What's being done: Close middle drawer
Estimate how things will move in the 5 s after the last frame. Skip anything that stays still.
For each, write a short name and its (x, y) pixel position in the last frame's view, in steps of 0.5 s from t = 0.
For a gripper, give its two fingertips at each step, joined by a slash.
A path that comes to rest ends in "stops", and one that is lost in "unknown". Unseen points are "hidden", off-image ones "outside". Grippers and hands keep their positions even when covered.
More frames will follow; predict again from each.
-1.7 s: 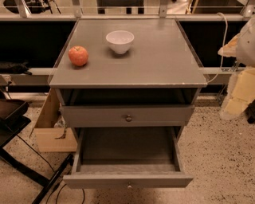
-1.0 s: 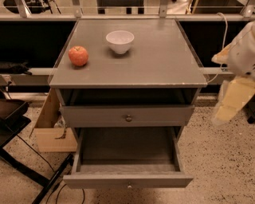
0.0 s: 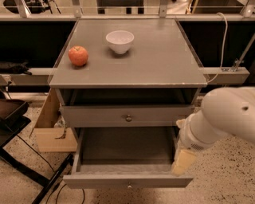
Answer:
gray wooden drawer with round knob: (129, 155) (129, 155) (129, 155) (129, 155) (129, 155) (129, 155) (128, 154) (128, 151) (128, 146) (128, 141) (128, 137)
robot gripper: (177, 122)/(174, 173) (173, 135)/(164, 184) (170, 154)/(163, 187) (166, 176)/(164, 186) (163, 190)/(163, 193) (154, 190)/(154, 193) (149, 187)/(149, 189) (147, 181)/(147, 184) (146, 175)/(146, 178) (145, 167)/(145, 169) (146, 154)/(146, 156)

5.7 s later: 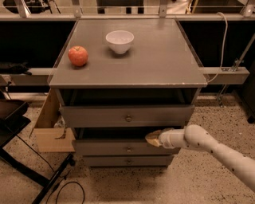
robot gripper: (146, 137)/(146, 139) (147, 136)/(146, 139) (152, 133)/(144, 150) (156, 135)/(144, 164) (154, 138)/(143, 163) (146, 145)/(143, 153) (144, 150)/(144, 152) (146, 151)/(146, 154) (146, 149)/(146, 151) (146, 146)/(146, 149) (148, 148)/(148, 151)

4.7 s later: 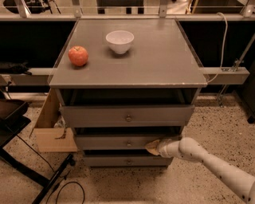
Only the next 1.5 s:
robot gripper: (146, 145)/(146, 148) (149, 150)/(148, 152) (151, 162)/(151, 164) (153, 172)/(153, 175)

